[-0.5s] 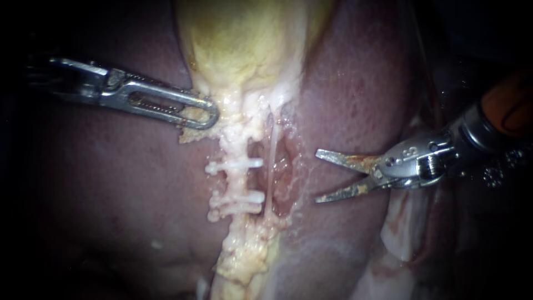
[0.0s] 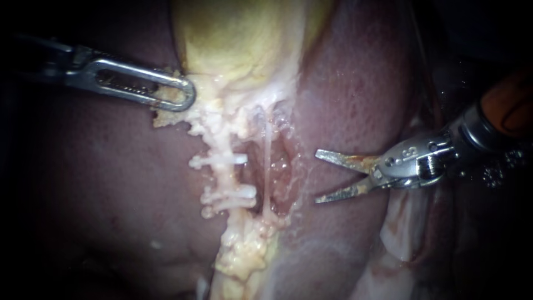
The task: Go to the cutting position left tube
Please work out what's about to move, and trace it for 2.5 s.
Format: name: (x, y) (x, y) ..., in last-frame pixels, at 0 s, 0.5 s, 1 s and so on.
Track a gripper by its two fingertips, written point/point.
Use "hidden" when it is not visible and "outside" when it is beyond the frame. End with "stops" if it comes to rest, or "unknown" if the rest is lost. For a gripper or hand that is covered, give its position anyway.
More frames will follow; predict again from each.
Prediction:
whitish duct with clips: (227, 173) (226, 173) (226, 173) (225, 173) (220, 173) (209, 172)
right gripper: (316, 153)/(315, 201) (285, 158)/(281, 203) (258, 162)/(254, 205) (237, 165)/(240, 207) (196, 170)/(194, 211) (166, 162)/(163, 201)

